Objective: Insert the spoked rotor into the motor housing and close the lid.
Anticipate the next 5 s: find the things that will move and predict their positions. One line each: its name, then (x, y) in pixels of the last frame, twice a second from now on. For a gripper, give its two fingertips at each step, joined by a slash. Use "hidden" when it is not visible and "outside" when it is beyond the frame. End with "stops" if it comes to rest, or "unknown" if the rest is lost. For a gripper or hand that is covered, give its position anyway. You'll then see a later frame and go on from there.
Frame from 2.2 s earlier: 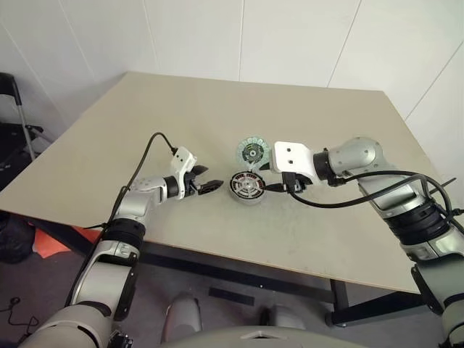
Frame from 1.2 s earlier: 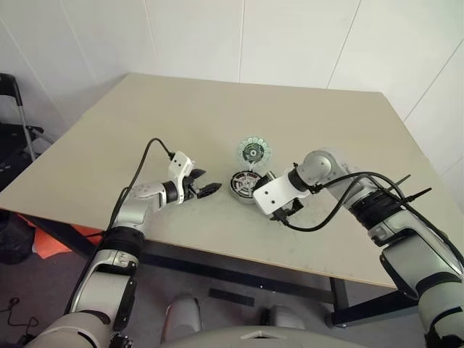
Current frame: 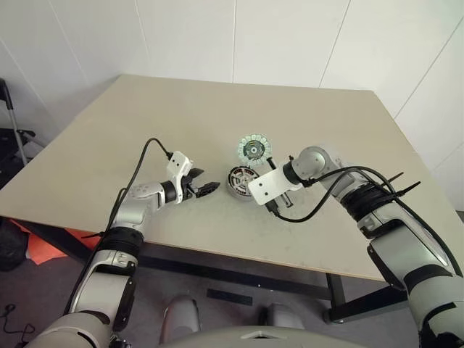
round motor housing with spoked rotor: (244, 183) (258, 180) (285, 190) (257, 185) (253, 184) stops
grey motor lid with circuit board: (254, 150) (277, 157) (308, 191) (292, 193) (289, 187) (291, 187) (291, 187) (283, 180) (262, 173) (251, 178) (249, 180)
left gripper: (220, 183)/(204, 170) (221, 186)/(205, 173) (224, 189)/(207, 177) (218, 189)/(200, 177) (209, 183)/(191, 172) (214, 178)/(196, 167) (230, 180)/(214, 167) (237, 180)/(223, 166) (232, 178)/(216, 165) (228, 178)/(212, 165) (227, 177)/(211, 164)
right gripper: (259, 197)/(252, 175) (266, 194)/(264, 171) (281, 200)/(282, 183) (247, 187)/(254, 177) (241, 178)/(245, 173) (253, 174)/(257, 170) (287, 185)/(289, 178) (291, 187)/(294, 179) (265, 172)/(268, 166) (246, 178)/(249, 170) (245, 177)/(250, 169)

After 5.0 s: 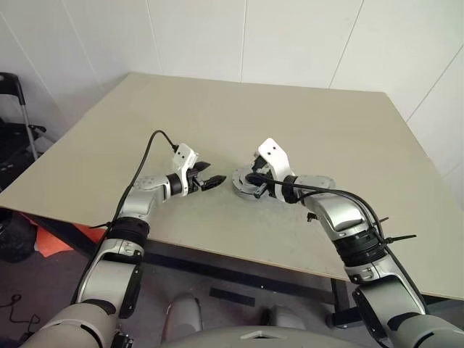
left gripper: (227, 177)/(211, 164) (226, 177)/(210, 164) (225, 176)/(209, 163) (224, 175)/(209, 162) (224, 175)/(209, 162) (230, 171)/(216, 161) (248, 165)/(241, 162) (247, 172)/(242, 170) (246, 176)/(241, 173) stops
right gripper: (245, 177)/(250, 169) (241, 179)/(252, 168) (234, 183)/(252, 166) (237, 181)/(253, 167) (238, 183)/(254, 167) (241, 186)/(256, 170) (240, 186)/(256, 170) (241, 186)/(257, 170) (243, 186)/(260, 170) (252, 185)/(269, 178) (260, 182)/(274, 186)

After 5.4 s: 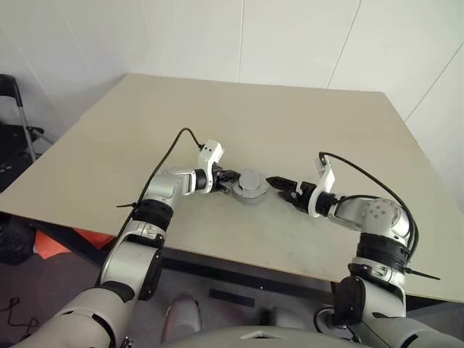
round motor housing with spoked rotor: (249, 189) (248, 188) (246, 185) (248, 176) (254, 141) (246, 137) (241, 136) (229, 141) (230, 141) (231, 141) (232, 145)
grey motor lid with circuit board: (250, 183) (248, 183) (246, 181) (249, 171) (255, 136) (247, 133) (241, 132) (229, 137) (230, 136) (231, 137) (232, 141)
left gripper: (241, 175)/(236, 173) (240, 173)/(236, 171) (237, 171)/(232, 169) (232, 163)/(228, 162) (220, 136)/(216, 140) (220, 131)/(216, 136) (224, 130)/(220, 138) (229, 121)/(224, 142) (227, 120)/(222, 143) (229, 125)/(224, 141) (229, 128)/(225, 144)
right gripper: (265, 179)/(278, 194) (250, 176)/(263, 192) (239, 175)/(253, 192) (245, 168)/(254, 182) (253, 133)/(259, 148) (245, 128)/(252, 145) (239, 128)/(246, 144) (226, 133)/(235, 149) (228, 133)/(238, 149) (229, 133)/(238, 149) (229, 125)/(241, 151)

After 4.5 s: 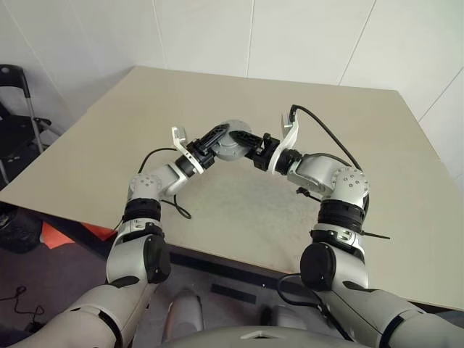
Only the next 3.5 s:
round motor housing with spoked rotor: (231, 141) (232, 145) (203, 144) (162, 153) (162, 157) stops
grey motor lid with circuit board: (231, 137) (232, 141) (203, 140) (162, 149) (162, 153) stops
left gripper: (229, 125)/(224, 141) (229, 128)/(225, 144) (198, 130)/(196, 147) (155, 139)/(157, 156) (154, 137)/(155, 158) (170, 143)/(166, 156) (218, 160)/(207, 155) (259, 175)/(243, 156)
right gripper: (229, 133)/(238, 149) (229, 125)/(241, 151) (238, 125)/(249, 144) (239, 127)/(251, 144) (239, 130)/(250, 147) (252, 142)/(266, 152) (272, 158)/(290, 156) (291, 170)/(312, 159)

